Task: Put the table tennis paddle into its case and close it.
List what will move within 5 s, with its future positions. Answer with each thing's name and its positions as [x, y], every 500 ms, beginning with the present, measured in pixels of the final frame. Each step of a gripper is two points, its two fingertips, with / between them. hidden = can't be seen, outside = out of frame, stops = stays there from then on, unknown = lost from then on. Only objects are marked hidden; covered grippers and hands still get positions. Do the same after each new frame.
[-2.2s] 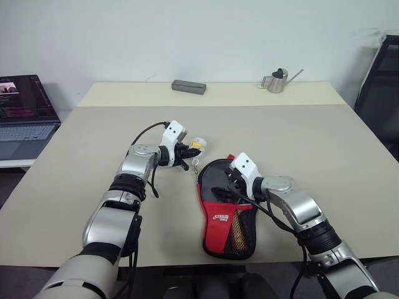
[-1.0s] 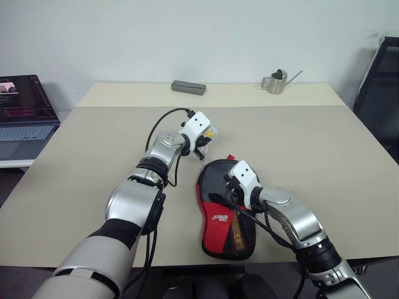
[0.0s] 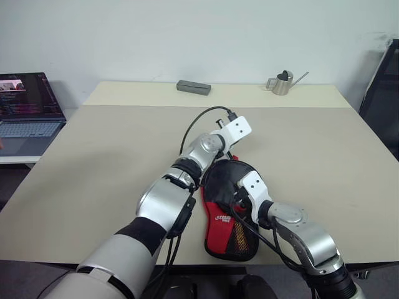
left gripper: [243, 138]/[238, 133] [248, 147]/[245, 141] [253, 156]/[251, 149] [244, 149]/[238, 139] [200, 147]/[190, 131] [202, 172]/[194, 151] [223, 194]/[219, 170] [243, 203]/[240, 179] [250, 210]/[248, 186] stops
right gripper: [217, 203]/[234, 185] [216, 204]/[233, 185] [215, 204]/[232, 185] [213, 202]/[230, 184] [214, 197]/[229, 180] [227, 197]/[241, 180] [257, 194]/[265, 173] [266, 185]/[275, 165] [266, 184]/[276, 165] [266, 170]/[278, 152] [250, 151]/[266, 140]

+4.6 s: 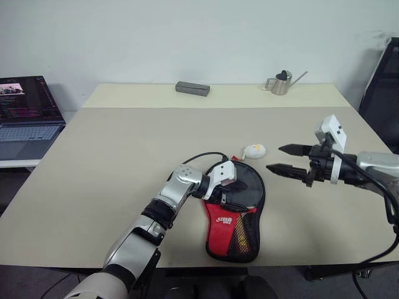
red and black paddle case: [233, 209] [233, 209] [234, 209] [234, 209] [234, 210] [234, 210] [235, 210] [239, 213] stops
white plush zipper charm: [255, 151] [254, 153] [254, 153] [256, 154] [259, 157] [261, 158] [266, 164] [284, 187] [288, 201] [291, 224] [294, 255]
left gripper: [249, 209]/[247, 186] [249, 209]/[247, 186] [250, 210]/[248, 187] [250, 210]/[248, 187] [250, 210]/[249, 187] [251, 211]/[249, 188] [252, 211]/[250, 188] [256, 213]/[253, 190] [257, 214]/[254, 191] stops
right gripper: [266, 166]/[278, 148] [246, 148]/[262, 138] [241, 145]/[258, 138] [244, 148]/[258, 143] [249, 154]/[259, 149] [253, 158]/[261, 153] [257, 164]/[265, 159] [276, 189]/[283, 183] [279, 204]/[286, 197] [281, 229]/[288, 220] [285, 263]/[291, 250]

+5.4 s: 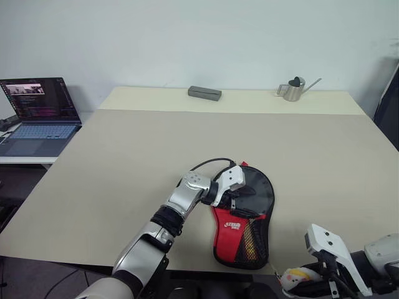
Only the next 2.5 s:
white plush zipper charm: [297, 282] [281, 293] [268, 296] [256, 278] [254, 285] [252, 286]
left gripper: [261, 216]/[257, 192] [264, 217]/[260, 194] [264, 216]/[260, 193] [266, 216]/[262, 193] [255, 208]/[251, 186] [247, 197]/[242, 174]
right gripper: [287, 292]/[293, 276] [274, 298]/[279, 285] [268, 298]/[263, 277] [270, 242]/[273, 213] [271, 199]/[278, 180] [272, 181]/[279, 164]

